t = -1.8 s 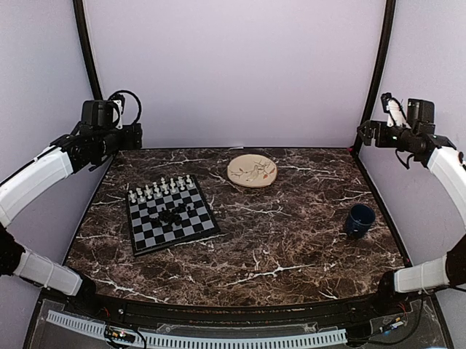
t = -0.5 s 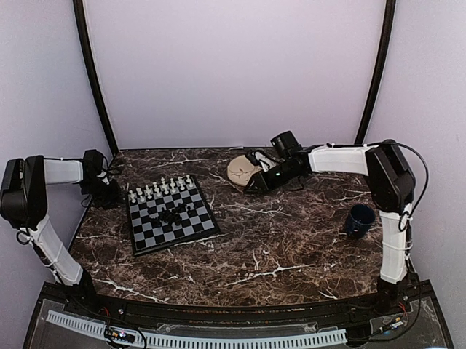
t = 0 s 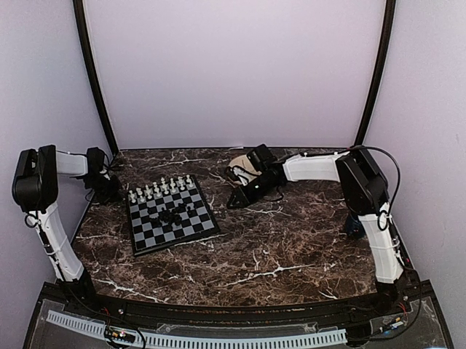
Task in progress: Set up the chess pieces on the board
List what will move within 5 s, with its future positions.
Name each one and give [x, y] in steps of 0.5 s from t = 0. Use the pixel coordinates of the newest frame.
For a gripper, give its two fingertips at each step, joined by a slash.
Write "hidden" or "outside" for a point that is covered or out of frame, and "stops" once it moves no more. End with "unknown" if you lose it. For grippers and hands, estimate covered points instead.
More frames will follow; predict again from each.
chessboard: [169, 213] [169, 213] [170, 213] [178, 216] [186, 222] [186, 222] [186, 222] [192, 223] [199, 226] [211, 228] [222, 230]
black chess piece: [159, 223] [159, 223] [160, 224] [168, 227] [177, 233] [177, 233] [177, 233] [181, 234] [188, 236] [198, 239] [208, 241]
black chess piece: [190, 212] [190, 212] [192, 212] [199, 215] [209, 220] [209, 220] [209, 220] [214, 223] [222, 227] [234, 232] [246, 238]
black chess pawn: [196, 207] [196, 207] [197, 207] [205, 210] [214, 214] [214, 214] [214, 214] [220, 216] [228, 220] [241, 227] [254, 233]
black chess piece: [154, 220] [154, 220] [155, 221] [162, 224] [172, 230] [172, 230] [172, 230] [177, 231] [183, 233] [194, 235] [205, 237]
robot's left gripper: [121, 199]/[122, 199] [126, 192]/[126, 192] [127, 193]/[130, 190] [136, 194]/[139, 191] [150, 197]/[153, 195] [136, 201]/[142, 195] [130, 208]/[138, 200] [140, 207]/[147, 200] [152, 205]/[158, 198] [168, 205]/[174, 199] [179, 208]/[185, 203]
robot's right gripper: [228, 207]/[233, 205] [225, 217]/[231, 213] [228, 226]/[234, 217] [235, 232]/[240, 221] [251, 243]/[252, 230] [247, 236]/[249, 221] [243, 241]/[243, 224] [244, 242]/[243, 226] [255, 254]/[253, 237] [268, 262]/[264, 246] [278, 269]/[274, 253]

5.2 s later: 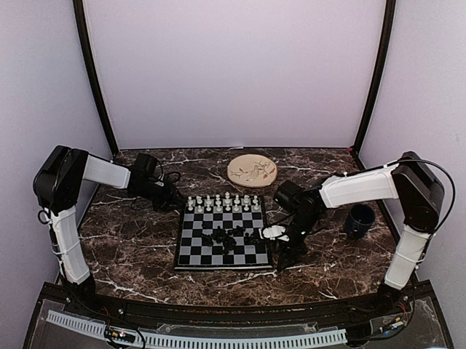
robot's left gripper: [181, 209]/[187, 203] [167, 207]/[174, 202] [147, 157]/[170, 158] [143, 162]/[166, 165] [191, 183]/[198, 187] [205, 218]/[211, 225] [210, 227]/[216, 234] [208, 233]/[213, 240] [209, 237]/[212, 241] [209, 240]/[211, 242] [204, 245]/[205, 247]
robot's right gripper: [279, 270]/[275, 253] [287, 244]/[287, 228] [294, 182]/[303, 160] [301, 204]/[316, 184] [311, 184]/[329, 168] [320, 174]/[329, 165] [322, 178]/[330, 169] [321, 181]/[329, 171] stops

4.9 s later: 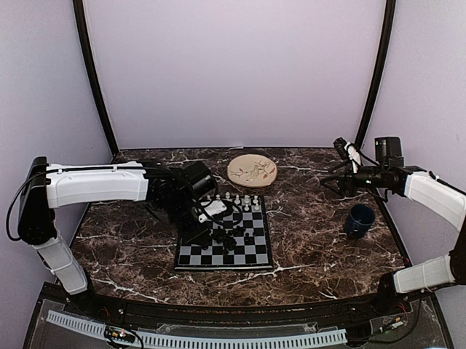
black chess piece: [205, 245] [205, 252] [205, 256] stops
robot's left gripper: [203, 242]/[205, 244] [205, 252]/[206, 254] [204, 255]/[205, 257] [205, 255]/[206, 257] [203, 252]/[207, 261] [207, 206]/[216, 218] [183, 170]/[194, 174] [168, 159]/[184, 163] stops
robot's right gripper: [321, 182]/[329, 172] [321, 183]/[329, 173] [322, 184]/[329, 174] [322, 185]/[329, 175] [321, 186]/[329, 175] [315, 183]/[321, 173] [262, 204]/[264, 192] [244, 238]/[245, 225] [246, 238]/[247, 228] [246, 240]/[246, 236] [249, 237]/[249, 235]

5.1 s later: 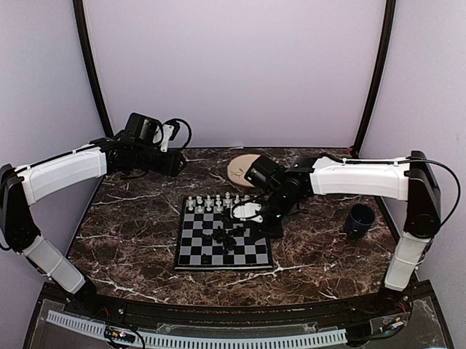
black chess piece: [254, 238] [262, 254] stops
black chess pawn: [256, 233] hidden hidden hidden hidden [256, 233] [256, 233] [256, 233] [257, 233] [261, 238] [261, 245]
robot's right gripper: [252, 240]/[252, 237] [261, 256]/[260, 254] [260, 257]/[260, 255] [261, 260]/[261, 257] [261, 262]/[260, 253] [253, 236]/[254, 225] [255, 237]/[258, 227] [255, 232]/[256, 230] [257, 233]/[257, 232] [261, 240]/[261, 238] [259, 246]/[259, 244]

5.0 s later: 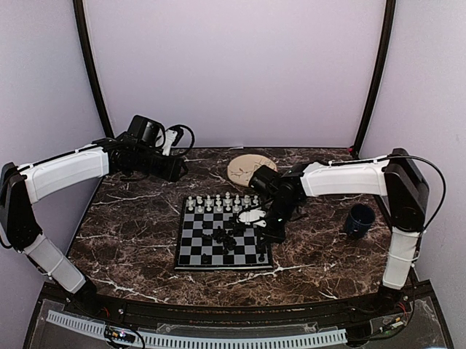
robot's left gripper: [173, 166]/[187, 171] [173, 167]/[187, 171] [174, 166]/[187, 170] [174, 166]/[188, 171] [179, 170]/[190, 174] [177, 160]/[201, 171] [184, 175]/[193, 182] [196, 225]/[201, 235] [202, 228]/[205, 240] [204, 233]/[206, 242] [205, 235]/[206, 241]
robot's right gripper: [260, 246]/[260, 244] [261, 247]/[261, 245] [260, 249]/[260, 245] [260, 249]/[261, 243] [262, 225]/[262, 217] [295, 215]/[298, 207] [313, 196]/[318, 188] [310, 201]/[314, 193] stops

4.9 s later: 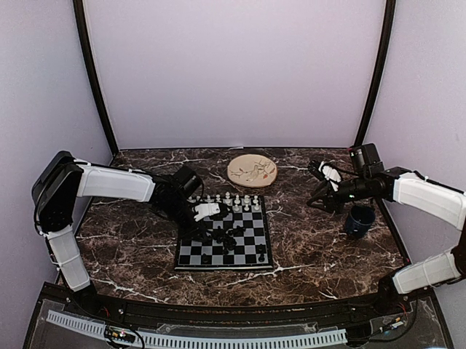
black chess piece: [206, 237] [208, 230] [217, 203] [225, 192] [228, 190] [232, 190] [236, 190] [241, 223] [247, 257] [242, 258] [240, 257]
robot's left gripper: [205, 235]/[206, 241] [204, 227]/[205, 231] [212, 201]/[215, 205] [220, 189]/[224, 194] [220, 188]/[224, 193] [220, 186]/[224, 191] [196, 168]/[211, 181] [162, 145]/[180, 151] [155, 147]/[172, 153] stops
robot's right gripper: [308, 203]/[311, 195] [307, 201]/[311, 194] [268, 153]/[271, 150] [234, 177]/[236, 178] [225, 183]/[226, 185] [224, 187]/[225, 188] [237, 189]/[238, 188] [237, 244]/[237, 242] [246, 258]/[245, 256] [240, 258]/[240, 256] [239, 258]/[239, 256]

